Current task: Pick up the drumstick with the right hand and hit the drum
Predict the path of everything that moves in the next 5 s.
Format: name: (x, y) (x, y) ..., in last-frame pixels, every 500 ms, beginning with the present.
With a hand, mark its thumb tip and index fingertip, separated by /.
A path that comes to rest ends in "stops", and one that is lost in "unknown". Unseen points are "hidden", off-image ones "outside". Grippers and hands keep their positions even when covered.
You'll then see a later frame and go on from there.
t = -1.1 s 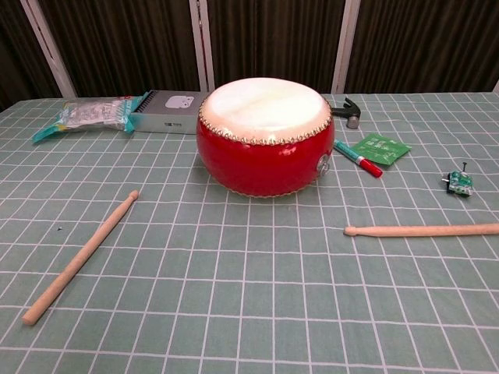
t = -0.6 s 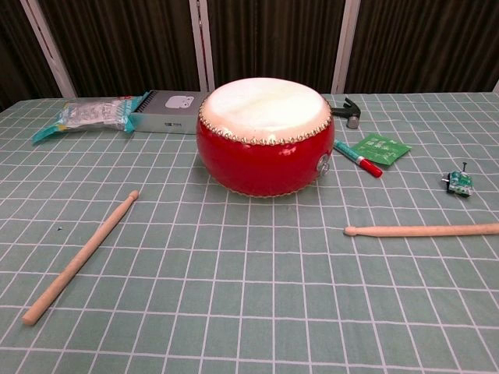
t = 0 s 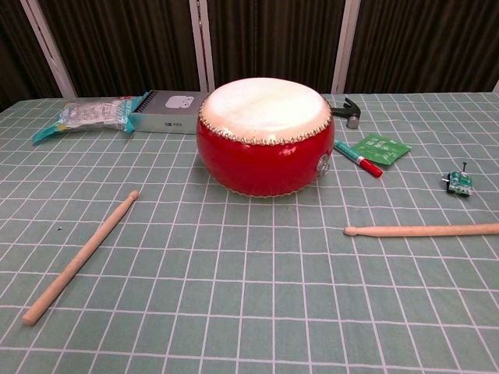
wooden drumstick: (426, 231) (426, 231) (426, 231) (426, 231) (427, 231) (428, 224) (437, 189) (466, 73) (431, 42) (373, 95) (354, 32)
right robot hand: outside (476, 174)/(469, 148) (435, 204)/(430, 182) (443, 223)/(438, 207) (452, 233)/(447, 219) (460, 230)/(457, 217) (465, 223)/(465, 210) outside (474, 50)/(479, 33) (406, 103)/(407, 89) (388, 51)/(391, 31)

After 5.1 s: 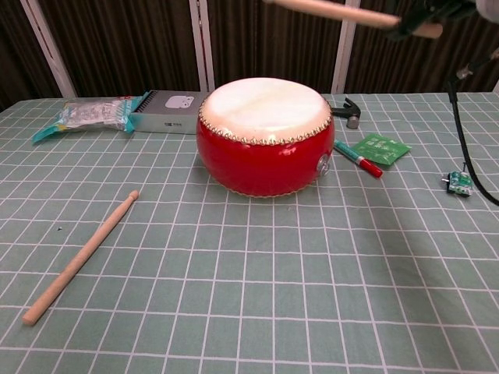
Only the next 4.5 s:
wooden drumstick: (352, 14) (344, 17) (336, 121) (355, 24) (360, 39) (351, 76) (405, 79) (455, 166) (445, 236) (444, 249)
right robot hand: (388, 35)/(391, 14) (375, 40)/(384, 19) (371, 120)/(367, 107) (386, 39)/(390, 19) (389, 51)/(390, 33) (382, 83)/(382, 64) (399, 57)/(402, 37) outside (497, 218)/(487, 194) outside

